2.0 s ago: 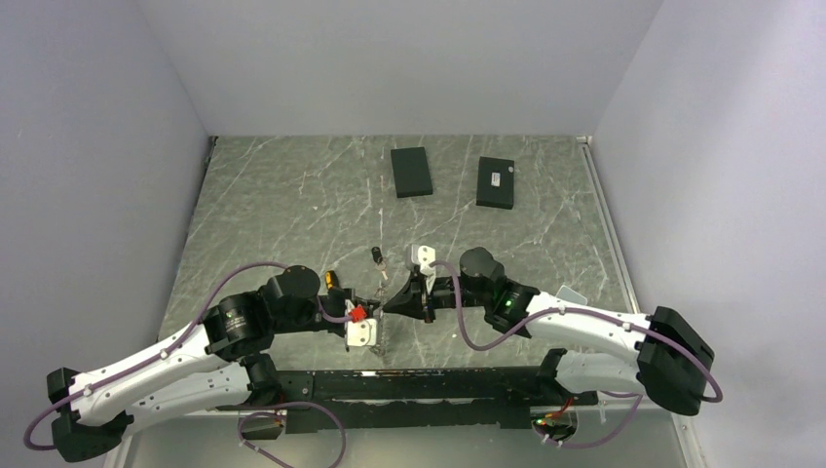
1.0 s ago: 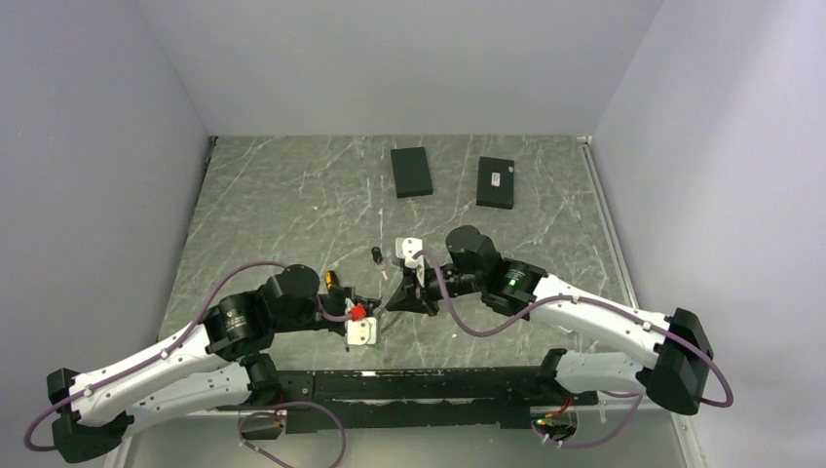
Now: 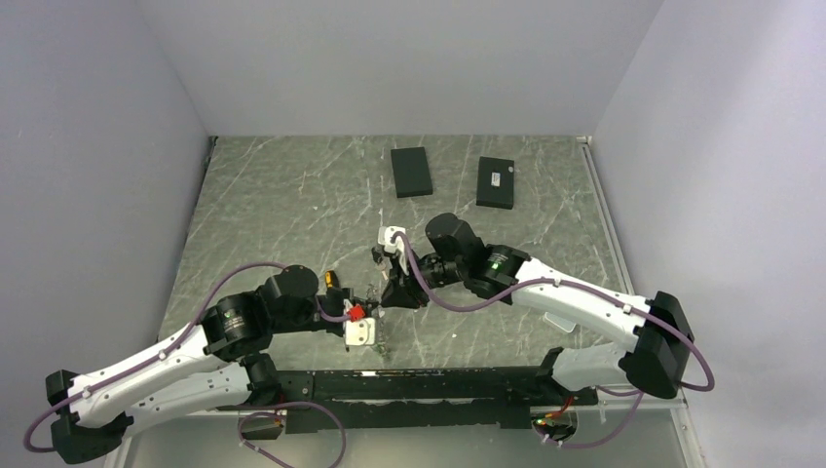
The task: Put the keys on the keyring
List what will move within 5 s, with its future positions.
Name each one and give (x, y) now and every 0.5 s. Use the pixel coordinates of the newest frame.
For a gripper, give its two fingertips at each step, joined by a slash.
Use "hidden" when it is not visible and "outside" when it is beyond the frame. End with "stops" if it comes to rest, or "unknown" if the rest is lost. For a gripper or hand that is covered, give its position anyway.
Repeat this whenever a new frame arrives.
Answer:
robot's right gripper: (381, 304)/(382, 299) (391, 314)/(393, 298) (387, 307)/(389, 291) (386, 307)/(388, 290) (385, 305)/(387, 288) (385, 325)/(384, 317) (383, 315)/(384, 305) (382, 311)/(382, 303) stops

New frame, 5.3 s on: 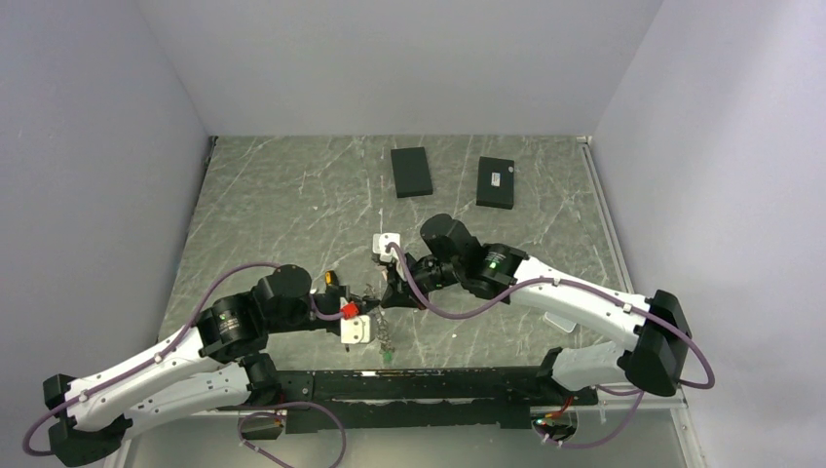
large metal keyring: (378, 317) (384, 322) (389, 308) (391, 289) (390, 282) (388, 278) (388, 278) (391, 279) (394, 280) (395, 282) (395, 293)
green-tagged key: (387, 354) (390, 348) (397, 329) hidden hidden hidden hidden hidden hidden (413, 312) hidden
robot's left gripper: (379, 303)/(379, 303) (381, 304)/(381, 304) (386, 289)/(386, 289) (389, 261)/(389, 261) (391, 254)/(391, 254) (385, 256)/(385, 256) (388, 261)/(388, 261) (393, 263)/(393, 263) stops
robot's right gripper: (382, 304)/(382, 303) (388, 309)/(389, 287) (409, 307)/(416, 290) (389, 322)/(392, 306) (391, 297)/(400, 283) (389, 298)/(394, 282) (389, 285)/(396, 270) (390, 280)/(395, 269) (391, 276)/(394, 269) (393, 273)/(393, 272) (396, 284)/(396, 283)

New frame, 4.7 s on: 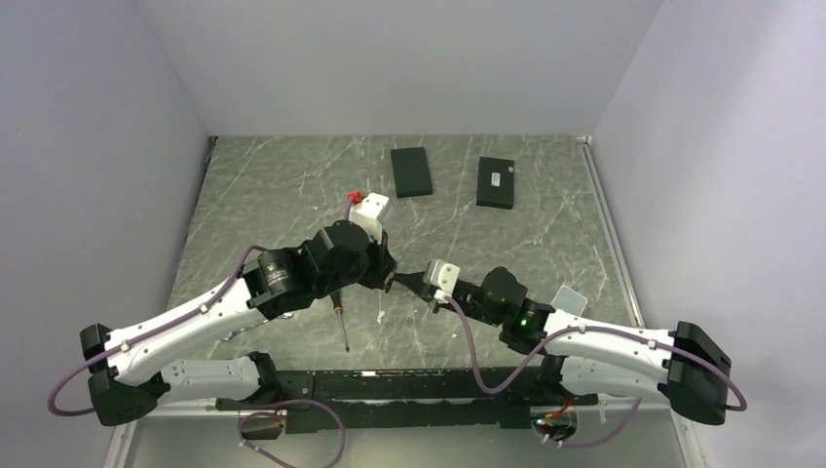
large metal keyring: (394, 284) (396, 302) (393, 316) (384, 316) (385, 315) (388, 316) (390, 318) (391, 316) (389, 306) (384, 293) (384, 293)
green-tagged key: hidden hidden (419, 344) hidden hidden hidden hidden hidden hidden (381, 314) (381, 314)
black-tagged key: (388, 282) (391, 293) (388, 301) (385, 301) (387, 298) (386, 300) (394, 300) (409, 296) hidden hidden hidden
robot's left gripper: (394, 262)/(394, 262) (396, 271)/(396, 271) (394, 287)/(394, 287) (394, 291)/(398, 295) (353, 260)/(375, 277) (378, 282)/(389, 295) (389, 295)/(389, 295) (367, 267)/(381, 282) (367, 245)/(377, 253) (383, 268)/(387, 270) (387, 272)/(395, 276)
robot's right gripper: (394, 277)/(394, 276) (396, 291)/(396, 290) (395, 305)/(395, 304) (392, 302)/(392, 301) (396, 302)/(396, 302) (394, 308)/(394, 307) (396, 309)/(396, 308) (400, 305)/(400, 304) (392, 295)/(392, 294) (387, 287)/(387, 286) (388, 284)/(388, 283)

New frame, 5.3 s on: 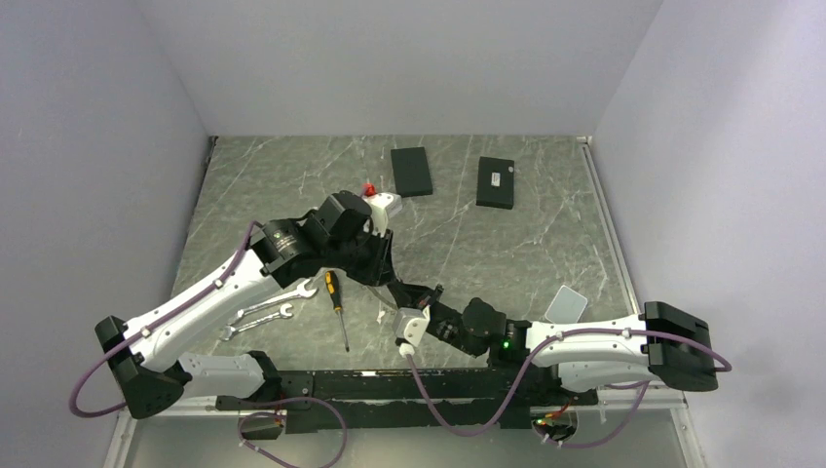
large metal keyring: (383, 292) (384, 289) (378, 289) (371, 295) (369, 304) (372, 306) stops
green-tagged key: (381, 314) (381, 315) (382, 315) (385, 321) (387, 331) (391, 325) (392, 326) (390, 345) (391, 351) (392, 346) (392, 342)
robot's left gripper: (390, 277)/(394, 279) (395, 278)/(395, 278) (373, 263)/(373, 263) (364, 274)/(364, 274) (361, 285)/(361, 285) (366, 286)/(366, 286) (371, 293)/(371, 293) stops
robot's right gripper: (388, 283)/(388, 282) (389, 284)/(389, 283) (392, 287)/(405, 265) (396, 291)/(405, 270) (388, 294)/(393, 277) (388, 288)/(395, 270) (379, 306)/(380, 294) (382, 291)/(384, 281) (379, 301)/(380, 289) stops

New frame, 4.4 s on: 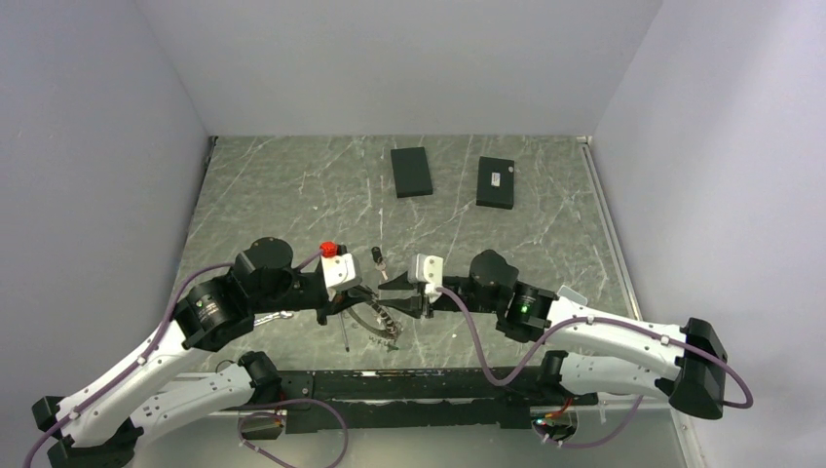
large metal keyring: (373, 315) (372, 313) (371, 311) (371, 308) (374, 304) (371, 300) (374, 285) (385, 293) (402, 307) (395, 290) (378, 294)
green-tagged key: (392, 346) (392, 343) (392, 339) (390, 332) (384, 322) hidden (379, 314) hidden hidden (390, 300) (385, 325)
black-tagged key: (372, 295) hidden hidden hidden hidden hidden (392, 260) (395, 275) (402, 286) (393, 267) hidden
robot's left gripper: (371, 296)/(371, 296) (372, 296)/(372, 296) (371, 293)/(371, 293) (369, 289)/(369, 289) (375, 277)/(375, 277) (376, 267)/(376, 268) (347, 244)/(371, 278) (349, 259)/(370, 293) (380, 280)/(389, 316) (390, 296)/(390, 296) (363, 281)/(363, 281)
robot's right gripper: (377, 301)/(378, 287) (374, 298)/(375, 289) (376, 291)/(376, 290) (374, 286)/(374, 285) (372, 291)/(372, 290) (384, 282)/(384, 281) (383, 270)/(383, 269) (407, 275)/(408, 274) (410, 291)/(410, 290) (421, 284)/(423, 278) (419, 278)/(432, 260)

